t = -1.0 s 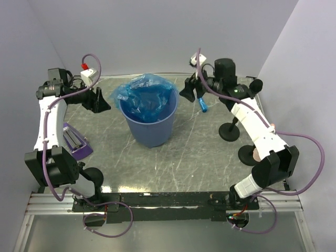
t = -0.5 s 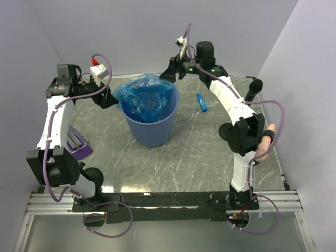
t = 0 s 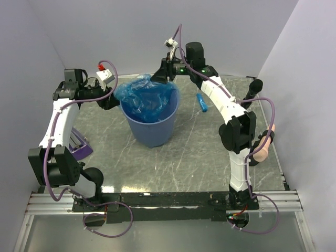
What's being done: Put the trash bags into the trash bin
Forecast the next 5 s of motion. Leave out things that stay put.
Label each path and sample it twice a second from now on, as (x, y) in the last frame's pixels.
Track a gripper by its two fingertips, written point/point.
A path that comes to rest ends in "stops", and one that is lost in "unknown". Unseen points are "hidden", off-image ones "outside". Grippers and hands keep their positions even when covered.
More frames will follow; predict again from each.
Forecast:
translucent blue trash bag: (146, 97) (146, 98) (146, 98) (146, 100) (155, 104) (153, 105) (152, 106) (153, 107) (154, 109) stops
robot's left gripper: (116, 96)/(121, 103) (117, 96)/(120, 100) (118, 97)/(118, 97) (119, 107)/(119, 107) (130, 129)/(130, 129) (131, 122)/(131, 122) (130, 131)/(130, 131) (127, 133)/(130, 142) (118, 125)/(126, 141) (130, 82)/(131, 84) (154, 101)/(154, 101)
robot's right gripper: (150, 79)/(154, 75) (147, 83)/(152, 77) (147, 81)/(147, 81) (157, 101)/(157, 101) (172, 124)/(172, 124) (170, 120)/(170, 120) (175, 132)/(175, 132) (174, 137)/(175, 131) (192, 119)/(198, 107) (186, 90)/(196, 81) (185, 91)/(196, 83)

